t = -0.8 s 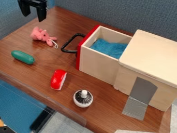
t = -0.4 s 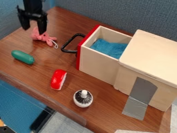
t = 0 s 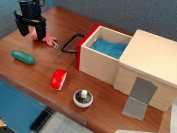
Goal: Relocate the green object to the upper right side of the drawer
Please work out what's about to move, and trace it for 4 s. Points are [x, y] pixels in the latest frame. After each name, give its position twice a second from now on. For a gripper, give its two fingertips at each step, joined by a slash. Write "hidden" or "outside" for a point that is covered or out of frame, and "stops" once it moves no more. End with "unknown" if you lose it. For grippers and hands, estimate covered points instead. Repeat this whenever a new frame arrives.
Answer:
green toy cucumber: [23, 57] [23, 57] [23, 57] [23, 57] [23, 58] [28, 47] [43, 33] [64, 28] [68, 30]
black robot gripper: [25, 36]/[41, 39] [21, 40]/[31, 46] [18, 45]/[20, 52] [17, 51]/[17, 61] [19, 57]/[18, 66] [24, 47]/[25, 54] [38, 35]/[42, 40] [59, 31]/[65, 35] [62, 34]/[70, 39]

